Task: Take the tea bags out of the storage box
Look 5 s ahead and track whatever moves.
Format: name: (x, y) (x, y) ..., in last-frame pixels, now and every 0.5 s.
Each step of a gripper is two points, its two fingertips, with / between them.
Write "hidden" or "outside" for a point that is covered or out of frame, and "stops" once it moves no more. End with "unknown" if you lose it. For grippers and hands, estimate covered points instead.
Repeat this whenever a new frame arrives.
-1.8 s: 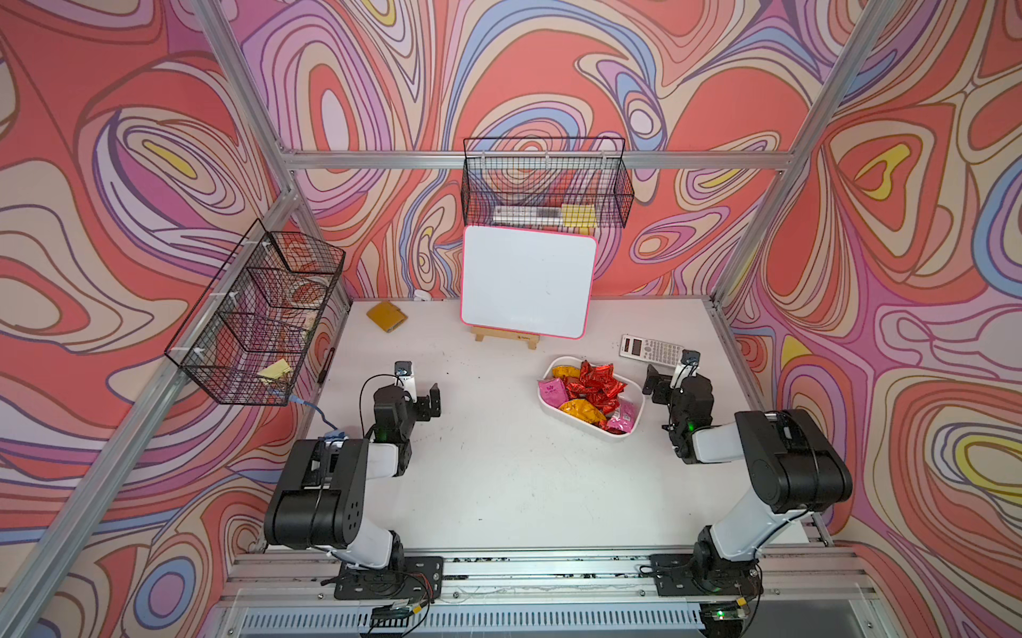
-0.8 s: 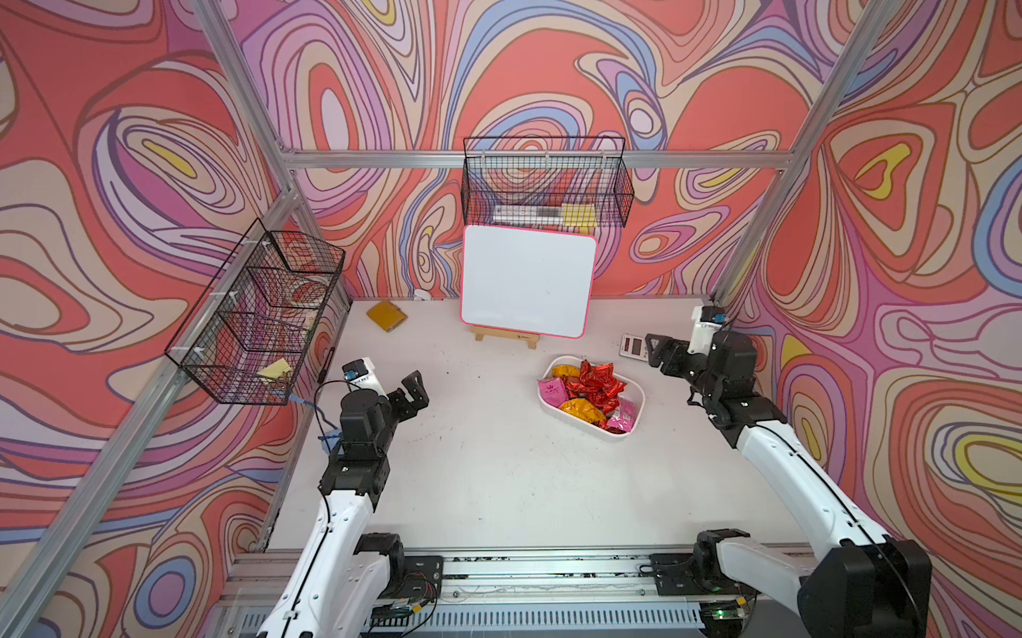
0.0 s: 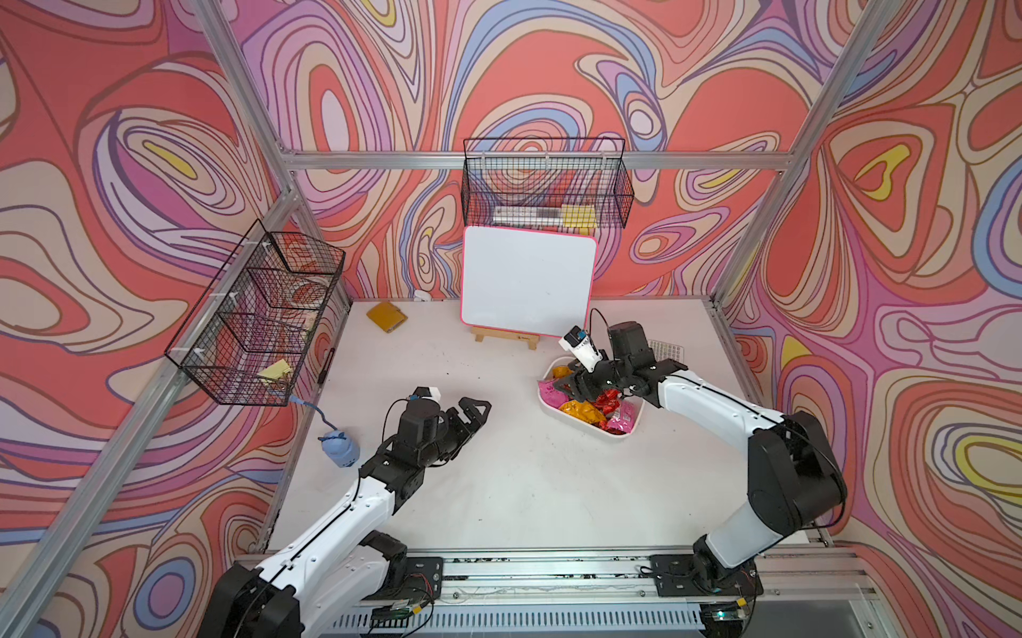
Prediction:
pink tea bag: (552, 391) (552, 391) (549, 388) (533, 376) (497, 406) (459, 439) hidden (445, 453) stops
pink tea bag: (621, 418) (621, 418) (621, 418) (621, 418) hidden hidden (621, 418) (621, 418) (617, 424) (608, 435) (600, 447)
yellow tea bag: (565, 372) hidden hidden hidden hidden (565, 372) (565, 372) (565, 372) (572, 373) (585, 376) (599, 379)
red tea bag: (610, 394) (610, 394) (610, 394) (610, 394) (610, 394) (610, 394) hidden hidden hidden hidden (613, 423)
robot's left gripper: (469, 429)/(489, 405) (463, 432)/(482, 406) (459, 433)/(478, 406) (438, 450)/(460, 423) (406, 457)/(434, 430) (404, 467)/(434, 446) (460, 448)/(481, 428) (539, 424)/(551, 402) (549, 414)/(554, 404) (544, 413)/(546, 410) (554, 391)/(556, 391)
robot's right gripper: (555, 384)/(568, 368) (549, 389)/(554, 381) (552, 382)/(552, 382) (540, 359)/(540, 359) (469, 414)/(469, 414) (451, 427)/(461, 429) (513, 379)/(527, 378) (595, 380)/(612, 382) (614, 383)/(632, 387) (625, 385)/(643, 389) (626, 396)/(644, 400)

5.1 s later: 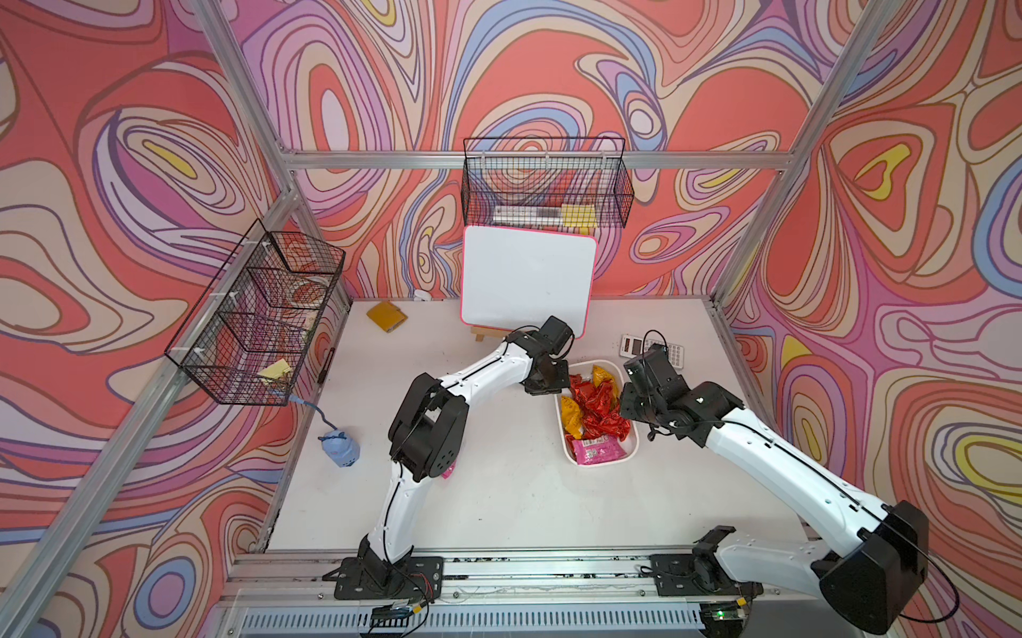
yellow tea bag: (570, 418) (567, 419) (564, 419) (564, 419) (564, 419) (559, 410) (544, 404) (499, 437) (482, 452) stops
red tea bag: (583, 400) (581, 405) (580, 409) hidden hidden hidden (570, 414) stops
pink tea bag: (597, 450) (589, 451) (581, 453) (580, 453) (580, 453) (580, 453) (580, 453) (580, 453) (575, 449) stops
robot's left gripper: (557, 389)/(559, 389) (554, 385)/(566, 386) (550, 375)/(570, 377) (556, 407)/(577, 413) (565, 413)/(576, 416) (570, 407)/(570, 407) (553, 383)/(554, 383) (495, 429)/(496, 429) (482, 428)/(505, 431) (548, 398)/(571, 403) (577, 391)/(602, 397)
robot's right gripper: (624, 399)/(641, 403) (626, 410)/(643, 416) (625, 420)/(642, 427) (627, 422)/(643, 431) (628, 421)/(643, 431) (623, 421)/(638, 430) (616, 417)/(630, 425) (615, 410)/(626, 415) (617, 417)/(619, 418) (614, 412)/(615, 412) (613, 406)/(624, 410)

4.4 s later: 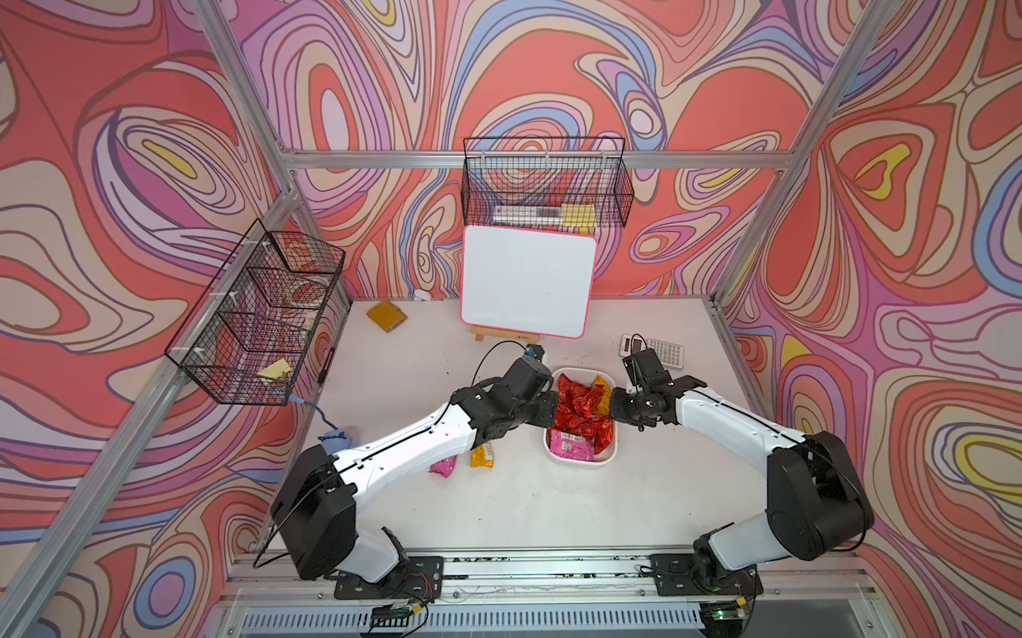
red tea bag: (592, 397) hidden hidden hidden (527, 423) (521, 430) (512, 441) (503, 453) stops
robot's left gripper: (533, 399)/(557, 403) (573, 395)/(598, 401) (584, 392)/(602, 398) (593, 395)/(594, 395) (561, 383)/(562, 383) (507, 441)/(509, 441) (502, 434)/(524, 435) (539, 423)/(560, 419) (536, 426)/(553, 417) (543, 433)/(554, 425) (554, 427)/(558, 425)
robot's right gripper: (615, 412)/(616, 413) (611, 408)/(622, 411) (618, 419)/(629, 425) (618, 417)/(628, 422) (609, 410)/(619, 414) (610, 410)/(614, 411) (612, 411)/(614, 412) (610, 401)/(616, 401) (591, 389)/(608, 389) (572, 401)/(586, 398) (584, 396)/(586, 396)

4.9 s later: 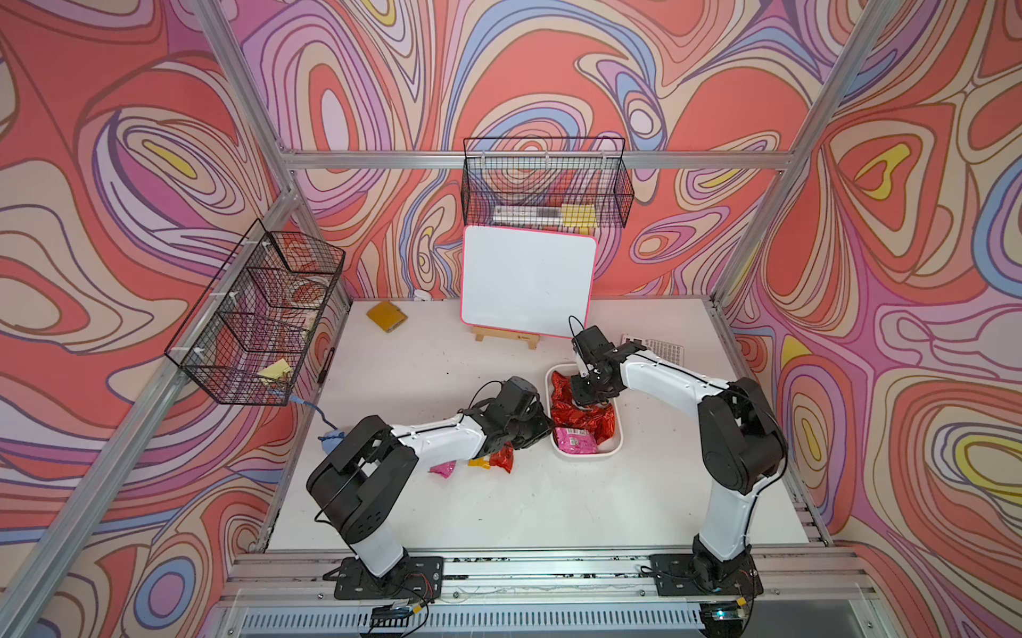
red tea bag: hidden (589, 394) (582, 397) (547, 422) (524, 439) stops
red tea bag: (565, 402) (575, 399) (577, 399) hidden hidden (577, 399) (577, 399) (577, 399) (584, 400) (589, 393) (563, 401)
pink tea bag: (577, 440) (591, 435) (594, 434) stops
red tea bag: (602, 421) (614, 417) (616, 416) hidden hidden (616, 416) stops
robot's left gripper: (551, 428)/(555, 426) (567, 424)/(570, 422) (542, 419)/(557, 411) (460, 423)/(475, 409) (445, 433)/(462, 419) (491, 422)/(508, 410) (548, 421)/(564, 410) (558, 431)/(568, 424) (569, 427)/(574, 424) (574, 427)/(580, 425) (506, 398)/(523, 387)
robot's right gripper: (581, 398)/(584, 397) (596, 392)/(597, 392) (581, 387)/(582, 388) (531, 432)/(533, 432) (518, 440)/(533, 442) (563, 389)/(578, 392) (578, 392)/(593, 396) (573, 400)/(579, 401) (585, 400)/(585, 400) (600, 387)/(600, 387) (551, 385)/(551, 385)

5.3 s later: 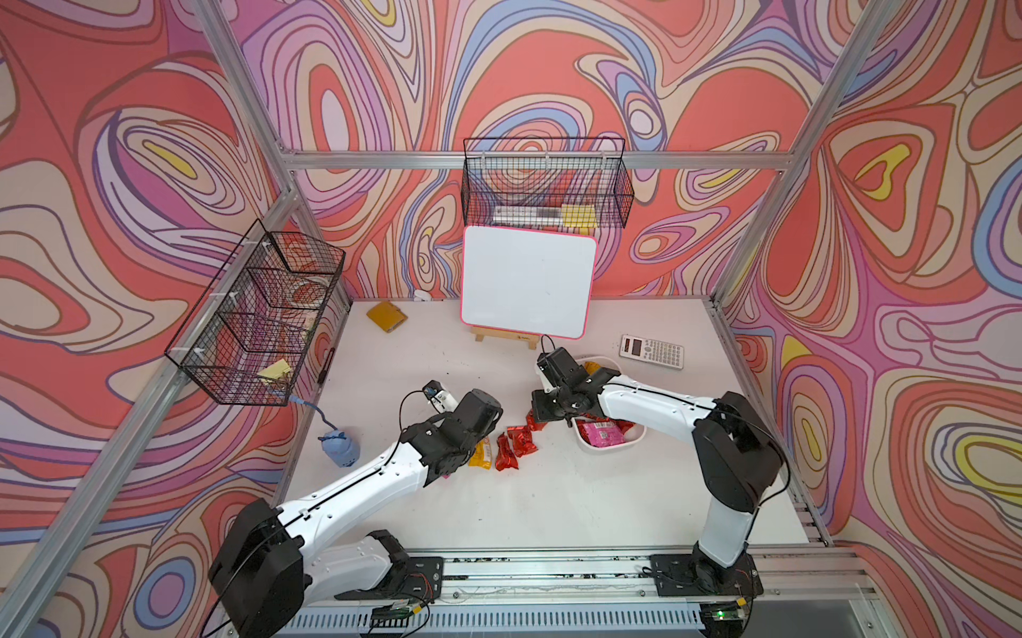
red tea bag: hidden hidden hidden (578, 388) (579, 388) (565, 368) (517, 402) (516, 406) hidden hidden hidden
robot's left gripper: (465, 424)/(482, 411) (477, 421)/(494, 408) (506, 413)/(522, 402) (512, 414)/(528, 404) (512, 414)/(528, 404) (489, 416)/(503, 404) (473, 423)/(488, 409) (482, 421)/(498, 408) (532, 410)/(551, 399) (571, 400)/(594, 396) (588, 414)/(616, 420)
robot's right gripper: (536, 411)/(536, 411) (537, 408)/(553, 406) (573, 385)/(590, 385) (568, 386)/(581, 385) (577, 387)/(579, 387) (569, 371)/(571, 371) (520, 403)/(522, 404) (514, 397)/(528, 398) (583, 376)/(598, 380) (630, 395)/(647, 401) (636, 404)/(652, 412)

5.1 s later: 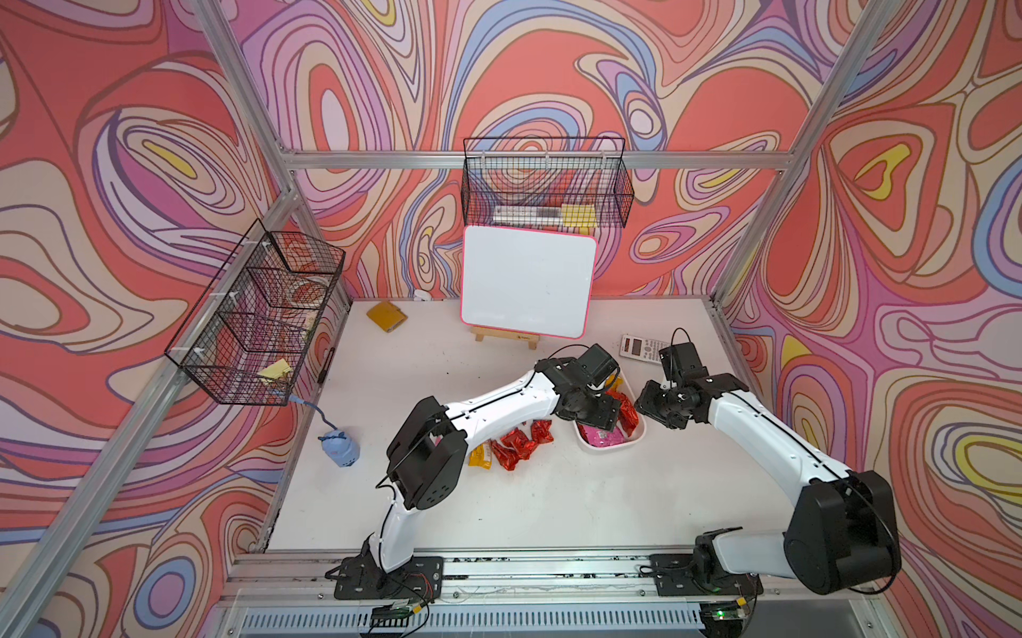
pink tea bag: (602, 432) (602, 432) (602, 430) (600, 424) hidden hidden hidden (493, 423) stops
robot's left gripper: (587, 417)/(616, 424) (588, 427)/(615, 436) (601, 434)/(604, 435) (596, 424)/(597, 424) (510, 402)/(511, 402) (490, 402)/(492, 401) (478, 403)/(506, 390) (473, 393)/(505, 374) (473, 396)/(504, 376) (471, 394)/(501, 374) (469, 403)/(497, 381)
robot's right gripper: (638, 406)/(653, 414) (637, 414)/(653, 423) (638, 415)/(654, 423) (637, 412)/(652, 421) (634, 401)/(649, 410) (633, 401)/(648, 409) (623, 398)/(638, 405) (593, 420)/(609, 421) (603, 426)/(619, 425) (609, 425)/(610, 425) (602, 408)/(603, 408)

